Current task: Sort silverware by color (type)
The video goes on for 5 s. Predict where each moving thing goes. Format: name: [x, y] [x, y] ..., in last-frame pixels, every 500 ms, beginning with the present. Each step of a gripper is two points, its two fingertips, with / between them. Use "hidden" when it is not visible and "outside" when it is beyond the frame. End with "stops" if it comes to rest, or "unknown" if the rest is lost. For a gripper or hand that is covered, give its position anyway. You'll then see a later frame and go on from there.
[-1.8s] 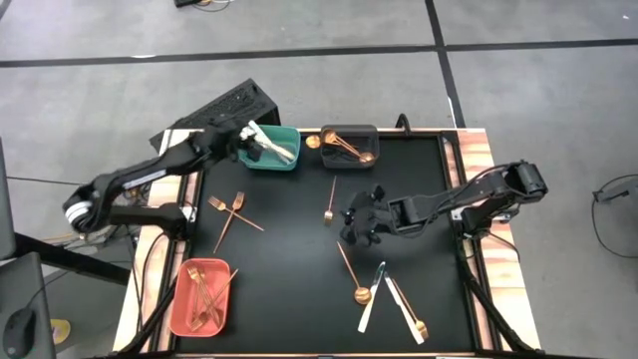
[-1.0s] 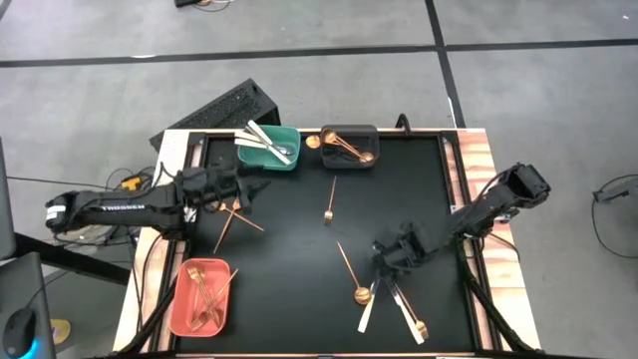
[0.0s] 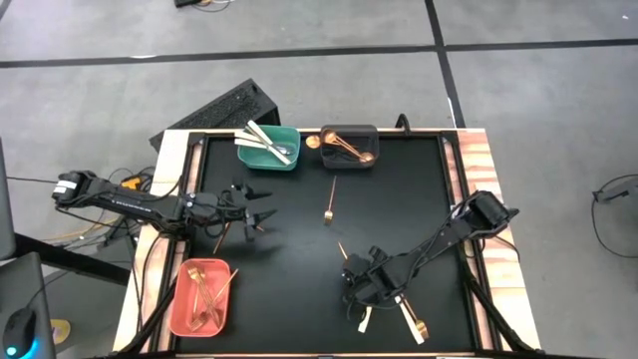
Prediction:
copper spoon: [355, 278] [362, 276] [367, 273] [371, 271] [372, 270] [372, 270] [369, 260] [358, 189] [351, 160] [346, 145] [348, 143]
silver knife: [372, 297] [378, 297] [382, 297] [387, 299] stops
left gripper: [273, 193]/[277, 210] [273, 191]/[277, 208] [273, 191]/[277, 208] [273, 192]/[277, 209] [273, 194]/[278, 210] [272, 194]/[277, 210] [271, 191]/[276, 208] [269, 190]/[276, 207] [266, 194]/[273, 209] [261, 198]/[268, 212] [255, 198]/[262, 212]
right gripper: [352, 281]/[363, 272] [358, 279]/[368, 273] [364, 276]/[372, 272] [369, 273]/[375, 270] [370, 272]/[375, 270] [370, 271]/[374, 269] [367, 262]/[370, 259] [358, 191]/[360, 188] [351, 163]/[353, 159] [345, 149]/[347, 144] [345, 150]/[350, 141]

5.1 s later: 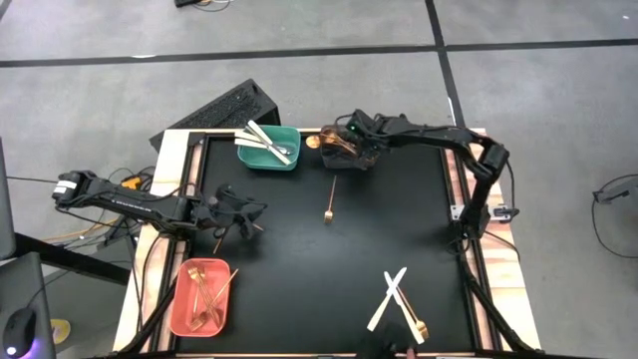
copper fork: [230, 219] [230, 219] [227, 220] [217, 246] [206, 272] [197, 293] stops
left gripper: [253, 197]/[261, 212] [230, 218]/[241, 224] [223, 226]/[229, 228] [214, 248]/[219, 250] [204, 271]/[209, 272] [196, 288]/[201, 289] [195, 286]/[203, 289] [197, 274]/[210, 278] [215, 232]/[227, 238] [226, 224]/[231, 233] [238, 216]/[236, 228]
right gripper: [345, 152]/[351, 141] [344, 160]/[349, 146] [353, 177]/[354, 162] [350, 185]/[350, 170] [346, 194]/[346, 178] [344, 201]/[343, 185] [344, 203]/[343, 187] [349, 207]/[347, 191] [367, 217]/[365, 203] [370, 225]/[368, 211] [372, 232]/[370, 218]

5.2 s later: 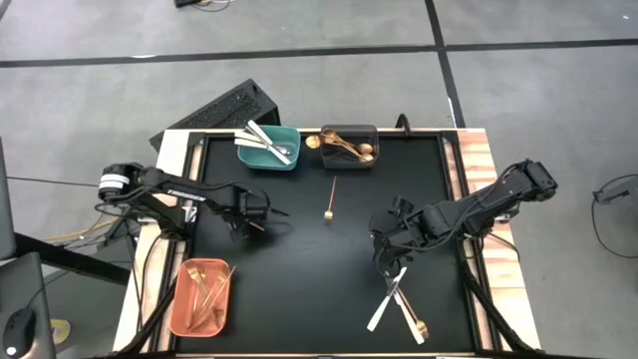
copper fork: [232, 212] [238, 218] [246, 214] [228, 253] [222, 268] [215, 283] [210, 295] stops
left gripper: [242, 213]/[237, 225] [242, 218]/[240, 222] [244, 214]/[246, 217] [227, 252]/[230, 255] [232, 248]/[236, 254] [236, 244]/[241, 253] [241, 238]/[247, 250] [249, 223]/[255, 237] [252, 218]/[259, 233] [254, 216]/[261, 231] [258, 214]/[264, 228]
right gripper: [373, 235]/[371, 221] [372, 233]/[370, 219] [358, 204]/[357, 189] [355, 204]/[354, 189] [349, 205]/[344, 192] [343, 206]/[335, 195] [338, 206]/[326, 198] [337, 204]/[324, 200] [335, 204]/[327, 201] [331, 202]/[327, 200] [322, 203]/[319, 201]

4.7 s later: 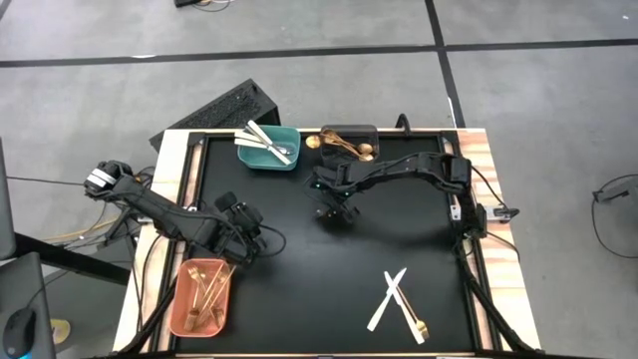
small copper fork: [327, 200] [315, 203] [302, 206] [295, 206] [296, 203] [297, 200] [240, 244] [215, 280] [210, 292] stops
left gripper: [254, 216]/[261, 231] [260, 212]/[266, 226] [266, 208]/[271, 220] [274, 204]/[278, 213] [284, 200]/[286, 206] [293, 195]/[295, 199] [239, 240]/[242, 243] [214, 278]/[218, 280] [207, 281]/[219, 286] [237, 247]/[242, 258] [263, 231]/[266, 246]
right gripper: [330, 201]/[326, 199] [317, 205]/[314, 202] [304, 208]/[303, 205] [296, 208]/[297, 205] [297, 206]/[298, 202] [298, 203]/[300, 199] [310, 208]/[321, 196] [331, 209]/[340, 196] [352, 237]/[358, 224] [378, 257]/[383, 243] [385, 287]/[394, 278]

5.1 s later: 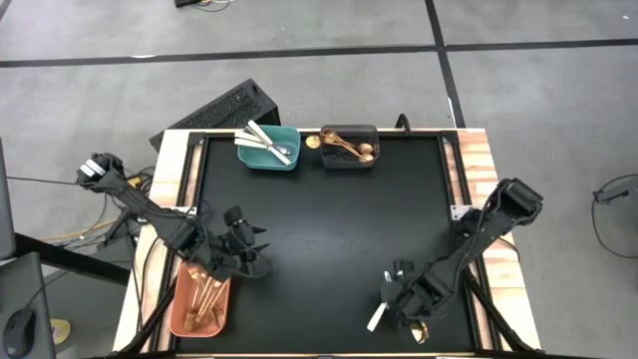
silver knife: [387, 299] [391, 295] [395, 291] [396, 290] [398, 288] [393, 283] [387, 280] [383, 278] [385, 280] [379, 278] [354, 243]
left gripper: [267, 229]/[270, 244] [269, 224]/[273, 239] [271, 220]/[275, 234] [271, 221]/[275, 234] [270, 221]/[275, 234] [273, 222]/[278, 235] [275, 224]/[280, 237] [277, 225]/[281, 238] [277, 225]/[281, 238] [279, 226]/[283, 239] [289, 226]/[294, 242]
right gripper: [386, 294]/[396, 286] [387, 294]/[394, 286] [388, 293]/[392, 286] [389, 291]/[392, 285] [390, 289]/[392, 283] [388, 285]/[390, 279] [383, 283]/[384, 277] [381, 282]/[381, 275] [383, 284]/[383, 277] [377, 280]/[377, 275] [355, 245]/[355, 240]

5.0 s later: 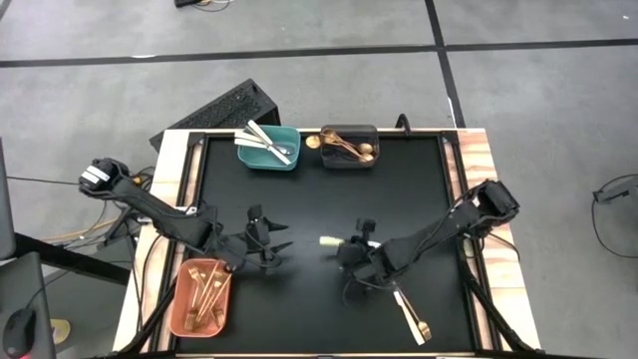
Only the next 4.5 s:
silver knife: [354, 243] [336, 221] [331, 213] [305, 184] [268, 147] [271, 152] [274, 158] stops
left gripper: [289, 226]/[294, 242] [301, 213]/[309, 233] [308, 202]/[314, 214] [290, 181]/[293, 185] [258, 144]/[262, 150] [256, 141]/[261, 150] [253, 138]/[260, 151] [276, 174]/[281, 188] [275, 171]/[280, 185] [281, 173]/[285, 188]
right gripper: [355, 245]/[355, 240] [335, 223]/[336, 218] [329, 215]/[331, 210] [327, 213]/[331, 204] [332, 222]/[339, 207] [349, 242]/[353, 229] [366, 263]/[368, 250] [394, 310]/[406, 301] [401, 312]/[410, 306] [394, 306]/[399, 302]

